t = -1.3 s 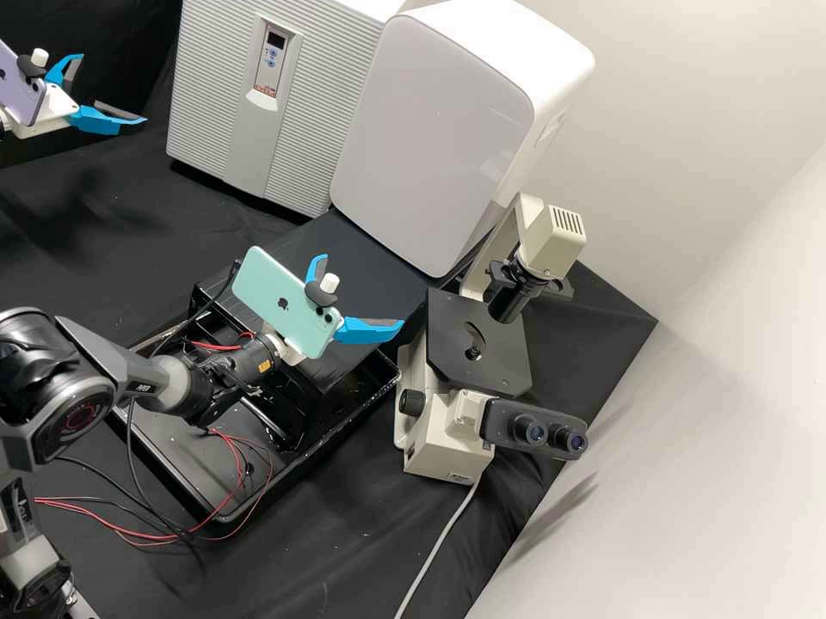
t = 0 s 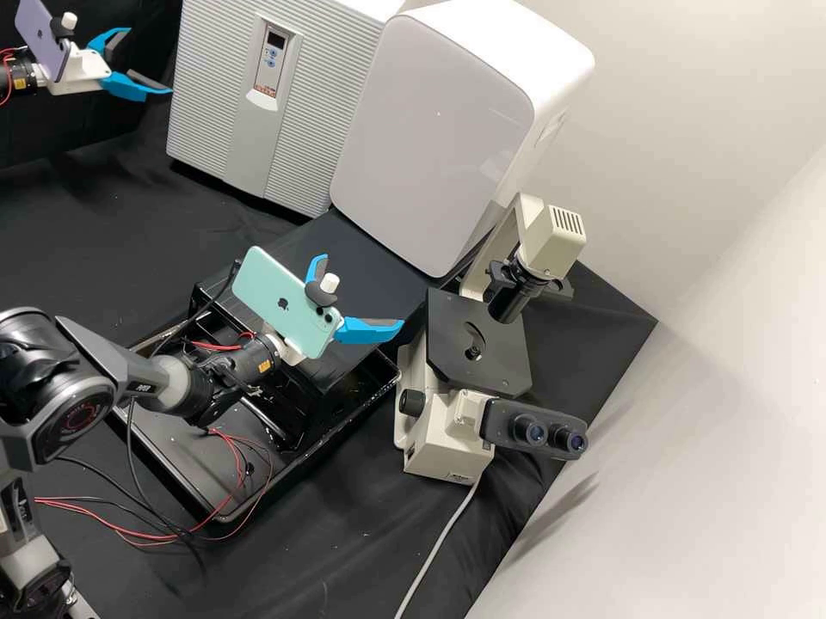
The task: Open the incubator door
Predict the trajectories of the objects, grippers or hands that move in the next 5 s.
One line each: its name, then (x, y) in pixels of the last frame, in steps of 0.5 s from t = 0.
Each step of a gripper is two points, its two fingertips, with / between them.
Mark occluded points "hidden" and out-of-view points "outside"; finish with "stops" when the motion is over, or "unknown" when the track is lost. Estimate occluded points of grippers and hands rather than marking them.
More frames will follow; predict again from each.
left gripper: (130, 28)/(173, 90) (172, 10)/(197, 79) (184, 28)/(212, 90) (187, 37)/(217, 96) (185, 41)/(214, 98) (184, 43)/(212, 99) (183, 45)/(212, 99) (185, 46)/(211, 92) (186, 48)/(209, 81) (183, 49)/(199, 76) (175, 55)/(187, 78)

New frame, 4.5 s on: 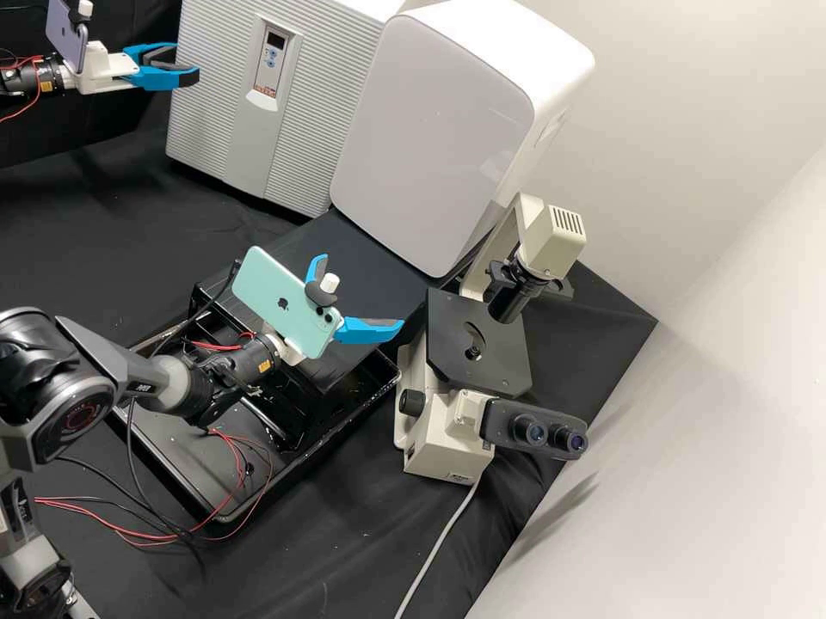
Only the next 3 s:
gray ribbed incubator door: (266, 92) (263, 95) (261, 101) (266, 116) (276, 127) (287, 133) (296, 137)
left gripper: (183, 49)/(199, 76) (175, 55)/(187, 78) (163, 58)/(171, 78) (115, 40)/(124, 60) (59, 17)/(75, 34) (71, 34)/(96, 56) (80, 46)/(112, 73)

